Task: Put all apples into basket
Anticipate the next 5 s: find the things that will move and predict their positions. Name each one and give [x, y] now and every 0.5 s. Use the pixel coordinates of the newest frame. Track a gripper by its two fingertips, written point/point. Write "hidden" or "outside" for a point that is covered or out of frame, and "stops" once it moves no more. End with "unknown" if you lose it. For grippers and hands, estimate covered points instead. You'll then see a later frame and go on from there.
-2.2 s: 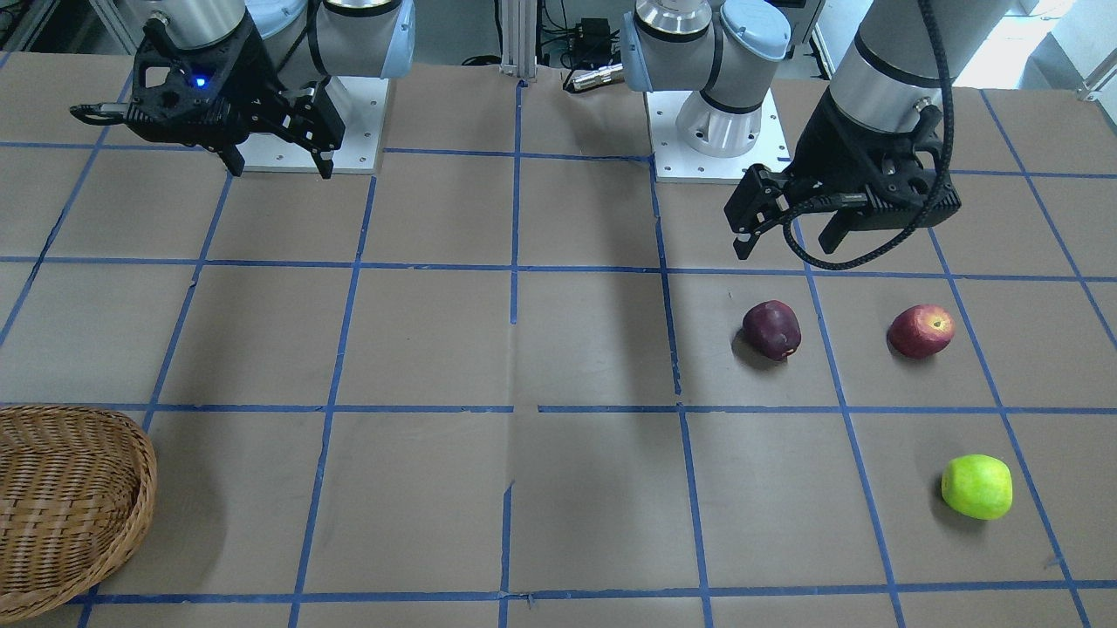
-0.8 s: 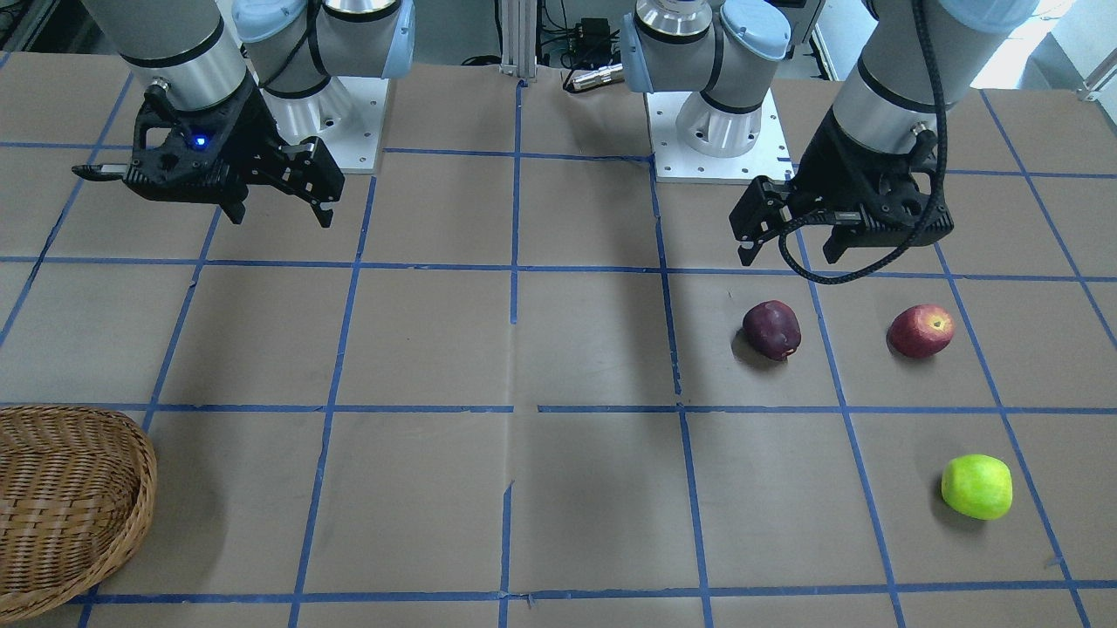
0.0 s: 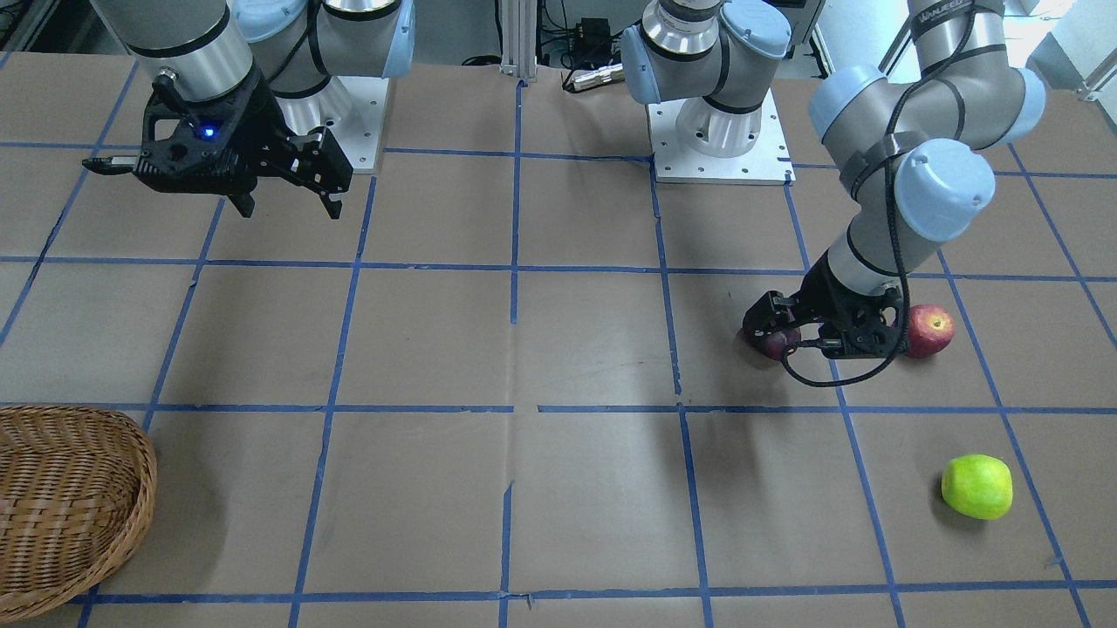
dark purple apple: [771, 330] [771, 330] [771, 330] [771, 330] [756, 337] [731, 347] [681, 355] [591, 357] [514, 360] [512, 364] [510, 367]
robot's left gripper: [819, 337]/[758, 340] [807, 325]/[751, 331] [808, 324]/[756, 333] [798, 327]/[748, 336] [794, 331]/[751, 338] [781, 339]/[740, 354] [692, 350]/[654, 376] [569, 349]/[534, 382] [527, 348]/[491, 381] [565, 344]/[520, 381] [689, 306]/[631, 323]
robot's right gripper: [336, 215]/[257, 213] [338, 212]/[259, 211] [336, 213]/[256, 212] [335, 211]/[255, 210] [335, 211]/[256, 210] [336, 212]/[256, 211] [335, 213]/[256, 211] [335, 213]/[256, 212] [335, 213]/[255, 212] [336, 213]/[256, 212] [367, 242]/[289, 245]

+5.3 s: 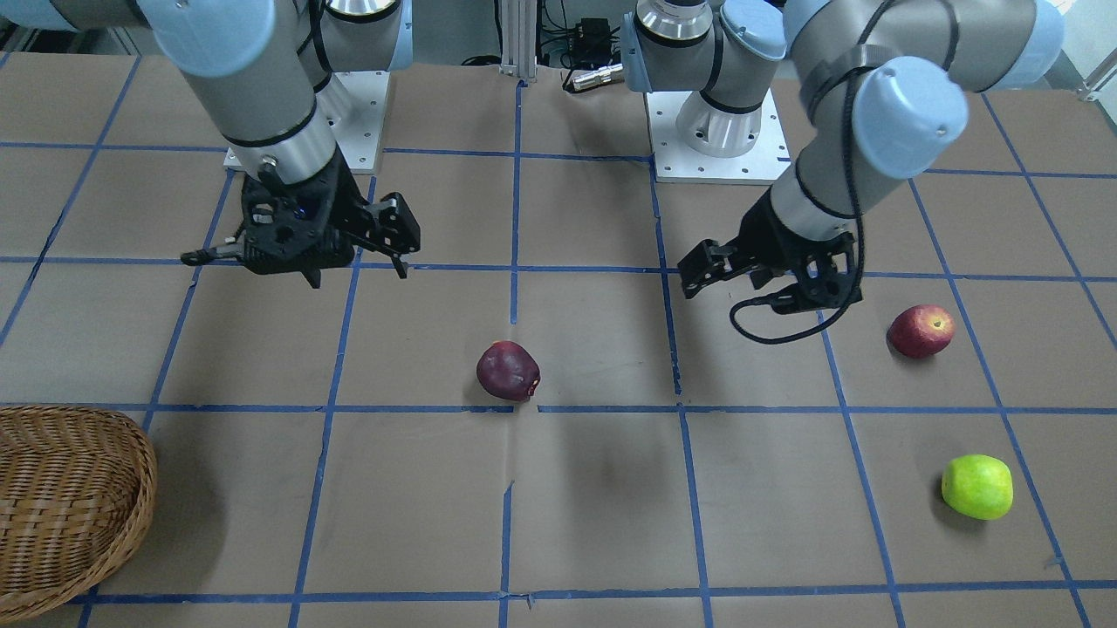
dark purple apple: [508, 370] [508, 370] [508, 370] [508, 370] [508, 370] [508, 370] [508, 370] [508, 370] [498, 369] [471, 369] [247, 392]
red apple: [922, 331] [922, 331] [922, 331] [922, 331] [922, 331] [912, 333] [892, 337] [873, 341] [809, 348] [685, 360] [587, 385]
robot's left gripper: [796, 279]/[733, 282] [922, 280]/[859, 271] [970, 320]/[911, 310] [960, 342]/[903, 334] [943, 338]/[891, 330] [944, 337]/[899, 333] [938, 335]/[890, 338] [894, 341]/[847, 351] [809, 340]/[766, 359] [698, 352]/[657, 377] [585, 376]/[546, 406]
robot's right gripper: [434, 290]/[358, 304] [500, 314]/[435, 341] [524, 316]/[467, 346] [532, 344]/[478, 377] [523, 352]/[472, 386] [527, 353]/[476, 388] [534, 349]/[484, 384] [534, 350]/[485, 385] [529, 356]/[487, 386] [491, 352]/[440, 381] [285, 384]/[213, 397]

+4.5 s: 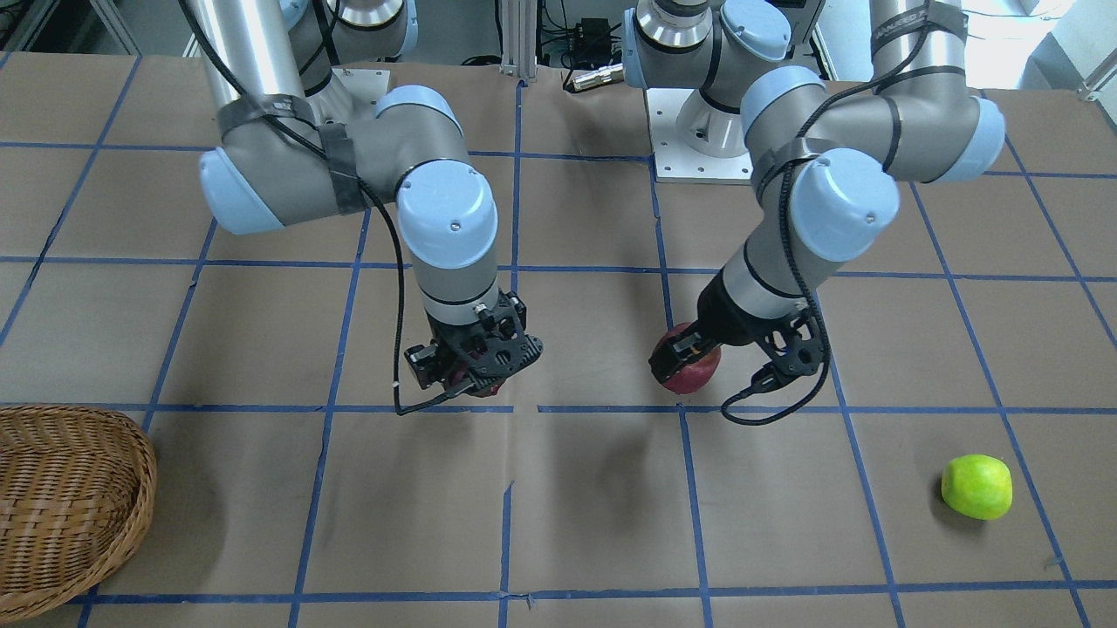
dark purple apple: [477, 368] [253, 392] [100, 408] hidden hidden hidden hidden hidden hidden hidden hidden
red apple: [688, 359] [589, 384] [519, 401] stops
robot's left gripper: [701, 351]/[660, 376] [587, 375]/[549, 405] [532, 388]/[495, 416] [537, 382]/[489, 414] [570, 364]/[515, 390] [660, 346]/[599, 356] [807, 369]/[749, 372] [940, 415]/[874, 410] [1045, 474]/[967, 458] [1043, 485]/[968, 469] [1018, 483]/[949, 468]
robot's right gripper: [494, 352]/[443, 381] [291, 383]/[219, 396] [87, 410]/[16, 405] outside outside outside outside [106, 433]/[21, 428] [351, 414]/[273, 398] [479, 382]/[411, 362] [508, 387]/[446, 372]

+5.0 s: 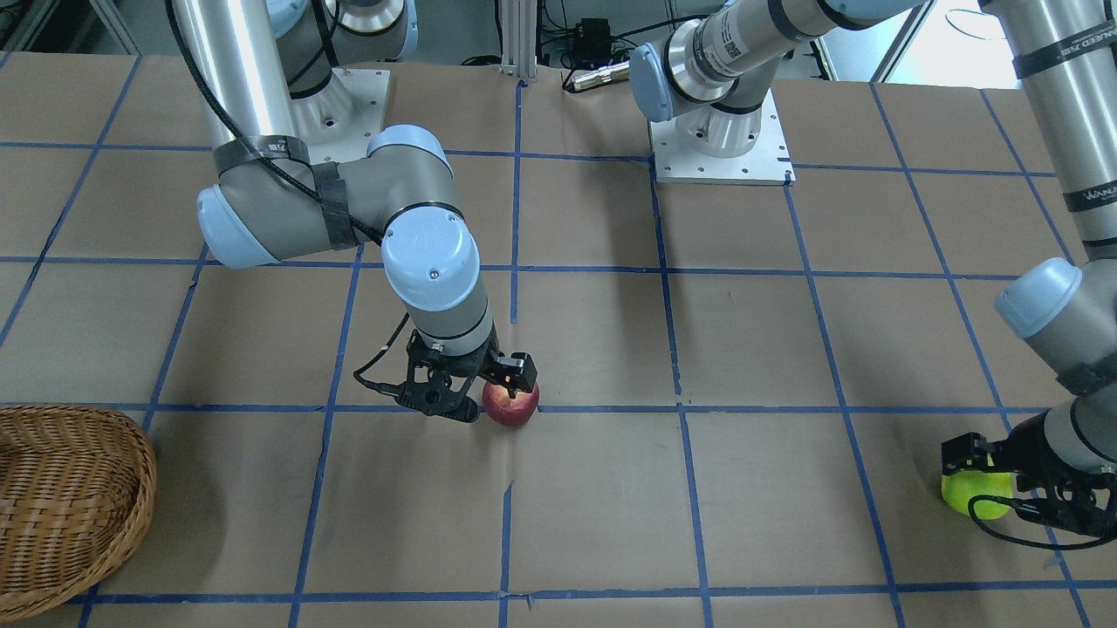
red apple: [511, 396] [512, 397] [514, 398] [515, 399] [430, 409] [307, 421] [106, 441] [57, 470] [7, 498] stops
green apple: [976, 487] [976, 475] [976, 463] [976, 451] [898, 434] [795, 425] [643, 443] [585, 423] [528, 404] [515, 402] [510, 403]
robot's left gripper: [1015, 483]/[947, 468] [1006, 487]/[939, 472] [1008, 487]/[955, 476] [1002, 453]/[950, 445] [926, 417]/[885, 419] [812, 420]/[773, 432] [653, 432]/[615, 454] [539, 395]/[502, 413] [539, 384]/[494, 407] [551, 387]/[499, 412] [626, 336]/[564, 354]
robot's right gripper: [511, 388]/[450, 373] [530, 393]/[469, 381] [538, 401]/[478, 390] [544, 400]/[491, 391] [518, 400]/[464, 390] [343, 433]/[281, 419] [147, 448]/[77, 441] [52, 478]/outside [23, 506]/outside [25, 500]/outside [24, 459]/outside

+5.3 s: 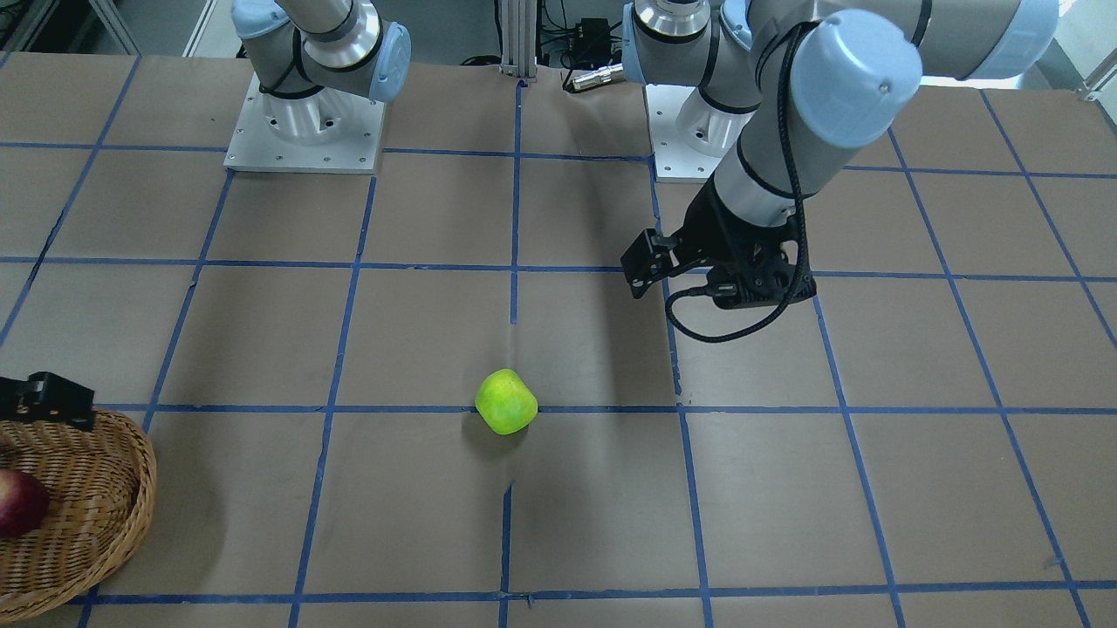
green apple: [506, 403] [506, 403] [506, 403] [506, 403] [507, 404] [508, 405] [508, 406] [505, 404] [481, 406] [429, 412] [378, 418]
robot's left gripper: [707, 285]/[637, 292] [766, 252]/[689, 252] [775, 243]/[695, 237] [781, 231]/[700, 225] [801, 228]/[718, 227] [808, 235]/[724, 235] [809, 234]/[726, 235] [809, 236]/[725, 236] [808, 236]/[724, 237] [800, 239]/[717, 239] [793, 248]/[711, 247]
robot's right gripper: [95, 421]/[5, 426] [327, 391]/[242, 398] [456, 353]/[380, 362] [510, 356]/[444, 373] [529, 365]/[470, 392] [541, 361]/[486, 394] [542, 367]/[487, 401] [534, 373]/[478, 406] [532, 382]/[478, 414] [530, 397]/[487, 423] [501, 401]/[451, 426]

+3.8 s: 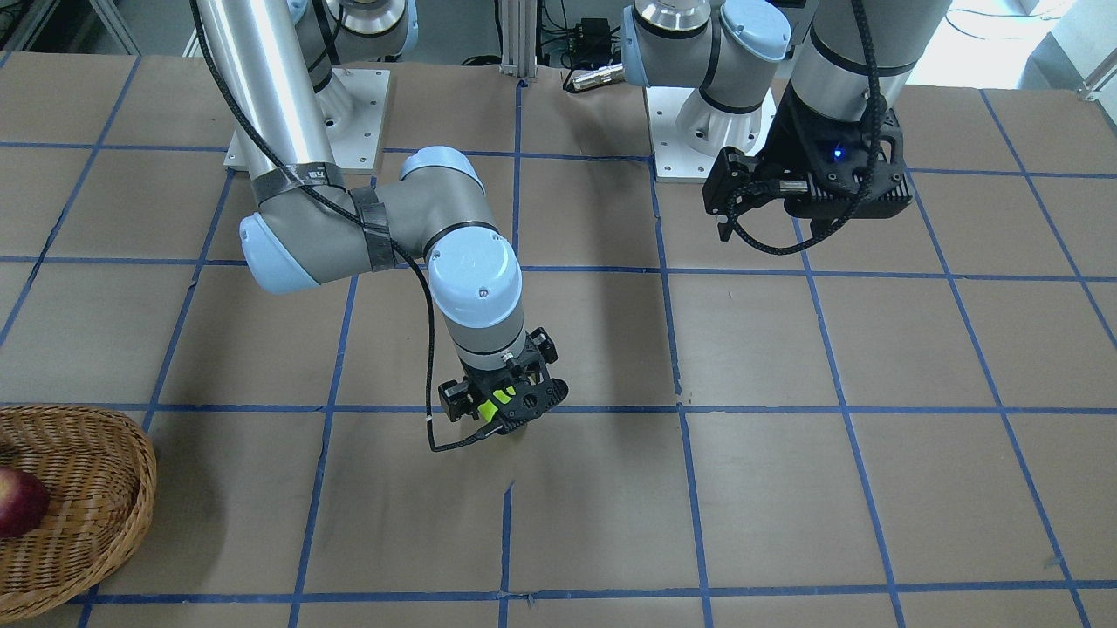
green apple: [503, 403] [451, 409] [400, 415] [348, 422] [251, 439] [150, 458] [60, 474] [69, 473] [78, 471] [87, 469] [87, 469]
robot's right gripper: [531, 376]/[476, 408] [533, 392]/[482, 422] [527, 398]/[482, 424] [400, 411]/[339, 431] [200, 443]/[129, 452] [95, 475]/[27, 479] [99, 480]/[35, 482] [99, 478]/[27, 480] [94, 448]/[11, 449] [158, 352]/[73, 343] [299, 264]/[215, 255]

